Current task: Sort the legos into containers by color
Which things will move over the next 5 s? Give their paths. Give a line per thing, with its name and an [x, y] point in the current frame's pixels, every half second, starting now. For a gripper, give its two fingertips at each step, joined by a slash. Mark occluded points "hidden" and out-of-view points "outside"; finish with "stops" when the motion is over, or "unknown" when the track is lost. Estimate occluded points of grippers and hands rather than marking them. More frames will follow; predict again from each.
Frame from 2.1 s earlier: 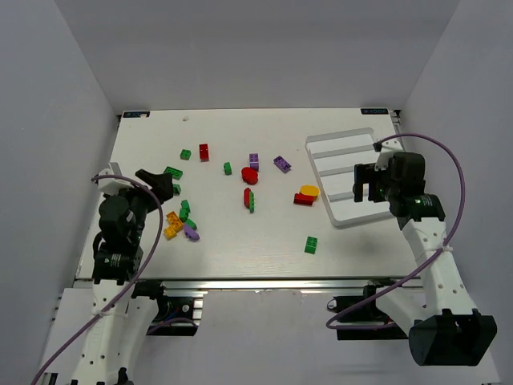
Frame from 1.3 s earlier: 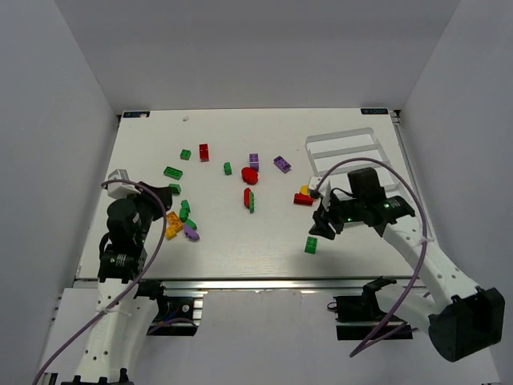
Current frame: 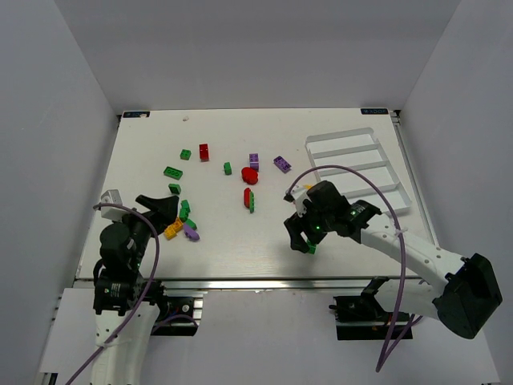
green rectangular brick: [311, 245] [311, 245] [311, 245] [311, 245] [310, 244] [330, 224] [354, 202] [377, 191] [386, 194] stops
robot's left gripper: [158, 208]/[175, 196] [160, 209]/[177, 197] [160, 210]/[177, 198] [160, 212]/[177, 199] [160, 210]/[176, 197] [170, 200]/[181, 192] [190, 201]/[198, 194] [192, 200]/[200, 193] [208, 207]/[218, 200] [245, 208]/[251, 206] [243, 214]/[255, 213]
robot's right gripper: [291, 246]/[305, 233] [299, 239]/[315, 231] [302, 242]/[319, 240] [304, 246]/[319, 245] [304, 239]/[314, 239] [293, 217]/[301, 214] [336, 187]/[344, 183] [374, 189]/[383, 187] [379, 188]/[394, 185] [366, 185]/[374, 179] [348, 198]/[356, 189]

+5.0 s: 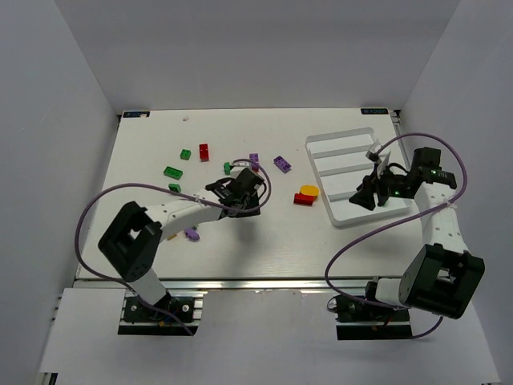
red curved brick: hidden hidden hidden hidden hidden [288, 202] [283, 203] hidden hidden hidden [268, 192]
robot's left gripper: [244, 211]/[256, 210] [245, 211]/[256, 212] [248, 208]/[253, 208] [253, 208]/[256, 208] [283, 211]/[286, 212] [290, 226]/[290, 228] [273, 219]/[275, 223] [268, 216]/[271, 220] stops
robot's right gripper: [349, 199]/[357, 189] [347, 195]/[355, 186] [347, 195]/[354, 185] [345, 197]/[353, 188] [326, 193]/[334, 192] [316, 189]/[318, 178] [291, 176]/[299, 178] [282, 190]/[293, 191] [278, 197]/[288, 199] [276, 201]/[283, 202] [276, 200]/[280, 200]

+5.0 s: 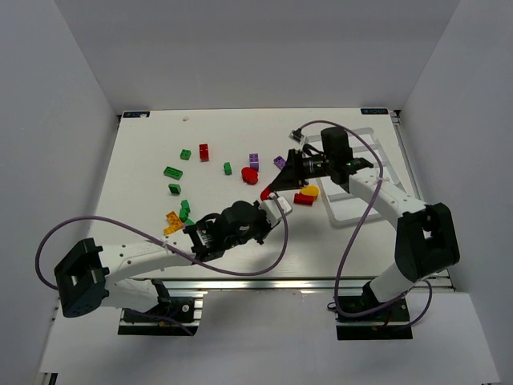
red curved brick: [268, 192] [298, 165] [352, 171] [367, 177] [369, 176] [369, 175] [369, 175] [369, 175] hidden [369, 175] [369, 175]
green flat plate brick: hidden [290, 213] [299, 213] [309, 208] [339, 211] [361, 209] [367, 201] [360, 206] stops
robot's left gripper: [276, 217]/[279, 220] [284, 218]/[287, 221] [294, 220]/[297, 223] [304, 216]/[306, 219] [331, 218]/[333, 221] [362, 218]/[364, 221] [360, 207]/[364, 210] [354, 206]/[361, 211] [301, 167]/[313, 169] [227, 212]/[246, 207] [219, 220]/[238, 212]
robot's right gripper: [268, 187]/[271, 188] [300, 159]/[306, 158] [355, 169]/[364, 167] [365, 175]/[378, 172] [377, 157]/[392, 154] [405, 160]/[409, 159] [398, 167]/[405, 165] [391, 170]/[407, 165] [363, 184]/[371, 168] [298, 216]/[295, 192] [294, 205]/[292, 184]

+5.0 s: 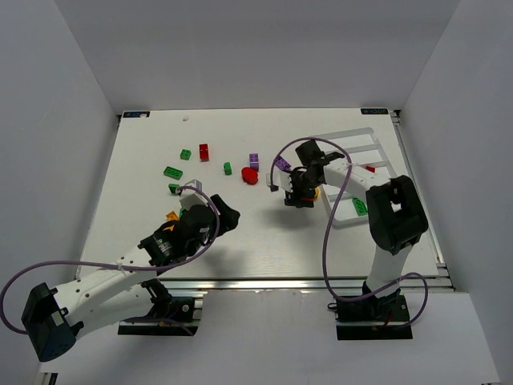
red rectangular brick: [303, 200] [305, 200] [302, 195] [301, 183] [298, 166] [291, 138] [283, 109] [283, 111] [285, 122] [285, 130] [284, 133]
yellow rounded brick: [309, 192] [312, 192] [307, 190] [305, 181] [300, 169] [292, 147] [283, 124] [282, 127] [284, 137] [283, 143] [283, 146]
robot's left gripper: [219, 220]/[238, 213] [220, 220]/[238, 213] [223, 219]/[242, 212] [254, 211]/[268, 211] [270, 191]/[279, 201] [276, 164]/[287, 177] [271, 152]/[294, 160] [263, 146]/[290, 153] [262, 142]/[290, 149] [271, 141]/[296, 148] [279, 141]/[293, 144]
robot's right gripper: [297, 207]/[295, 189] [298, 201]/[297, 197] [288, 187]/[289, 181] [296, 174]/[296, 171] [294, 149]/[292, 148] [292, 113]/[290, 109] [284, 85]/[286, 87] [285, 106]/[288, 110] [286, 117]/[289, 121] [287, 117]/[289, 121] [287, 123]/[289, 128]

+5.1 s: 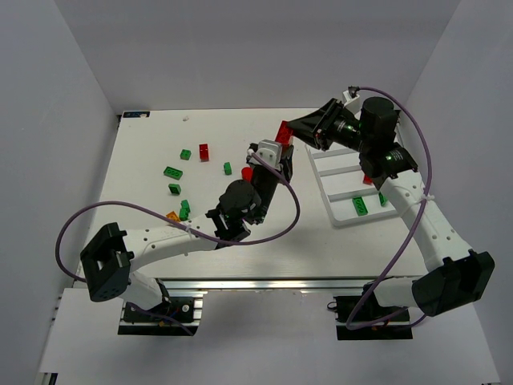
red rectangular brick: [284, 133] [287, 128] [308, 123] [340, 141] [353, 165] [354, 173] [358, 178] stops
yellow rounded brick: [283, 146] [282, 146] [280, 153] [278, 163] [289, 183] [292, 185] [307, 169] [329, 161] [329, 156] [329, 155] [328, 163]
robot's left gripper: [279, 141]/[292, 144] [277, 141]/[290, 145] [274, 148]/[286, 151] [275, 165]/[285, 168] [285, 181]/[294, 184] [286, 182]/[295, 185] [306, 156]/[314, 156] [326, 164]/[332, 164] [328, 149]/[335, 149] [323, 148]/[336, 146] [316, 139]/[316, 139]
robot's right gripper: [287, 123]/[289, 128] [289, 121]/[290, 126] [308, 102]/[308, 107] [346, 135]/[351, 136] [354, 158]/[360, 158] [351, 165]/[362, 164] [355, 160]/[375, 154] [354, 171]/[354, 171] [355, 174]/[355, 174] [356, 174]/[356, 174] [351, 179]/[357, 172]

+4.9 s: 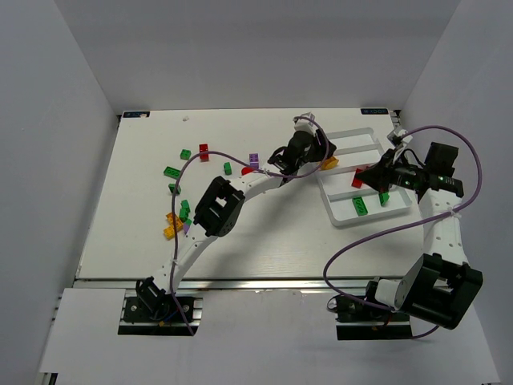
red rounded brick: [250, 175] [250, 175] [250, 175] [250, 175] [252, 174] [257, 171] [323, 169] [348, 176] [335, 179] stops
robot's left gripper: [323, 148]/[334, 146] [264, 134]/[275, 133] [200, 206]/[223, 197] [186, 214]/[208, 202] [184, 217]/[205, 204] [183, 220]/[204, 207] [183, 225]/[203, 212] [186, 224]/[206, 211] [186, 225]/[206, 211] [184, 228]/[202, 214] [176, 228]/[192, 215]
robot's right gripper: [355, 175]/[356, 174] [336, 184]/[340, 176] [284, 191]/[295, 176] [254, 182]/[269, 170] [246, 183]/[259, 172] [244, 180]/[252, 173] [255, 178]/[261, 169] [336, 169]/[345, 164] [340, 175]/[350, 174] [336, 172]/[355, 168] [328, 178]/[332, 166]

